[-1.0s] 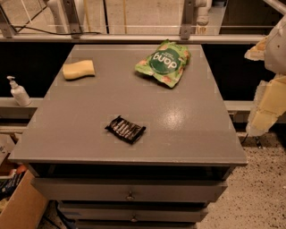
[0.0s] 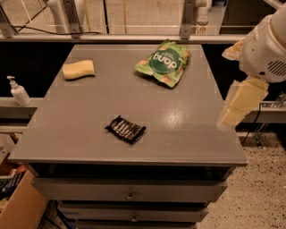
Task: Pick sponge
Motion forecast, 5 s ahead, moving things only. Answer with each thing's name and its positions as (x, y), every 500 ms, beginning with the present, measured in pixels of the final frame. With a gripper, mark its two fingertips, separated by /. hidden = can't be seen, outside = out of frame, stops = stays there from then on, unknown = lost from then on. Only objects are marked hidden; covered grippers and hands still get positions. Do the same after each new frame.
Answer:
yellow and green sponge: (79, 70) (79, 70) (79, 70) (79, 70) (79, 70) (79, 70) (79, 70) (79, 70) (79, 70) (79, 66) (78, 55)
robot gripper: (223, 127)/(223, 55) (185, 118)/(190, 50) (172, 115)/(180, 49) (151, 110)/(165, 48) (127, 103)/(144, 48) (111, 97)/(130, 49) (95, 91)/(116, 50) (82, 91)/(103, 53) (71, 90)/(92, 55) (66, 89)/(87, 57) (67, 86)/(85, 57)

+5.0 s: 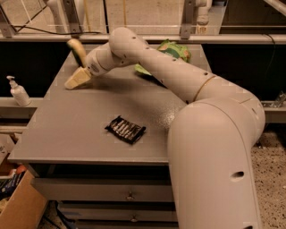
yellow and green sponge: (78, 55) (79, 60) (77, 62) (77, 62) (77, 61) (77, 61) (78, 60) (80, 57) (87, 50) (89, 36) (93, 30)
robot gripper: (67, 86)/(85, 57) (68, 85)/(83, 59) (70, 82)/(80, 63) (70, 81)/(80, 63) (70, 81)/(80, 63) (71, 80)/(80, 62) (71, 80)/(80, 62) (74, 77)/(83, 60) (82, 69)/(89, 52) (85, 57)/(91, 40) (91, 52)/(96, 34)

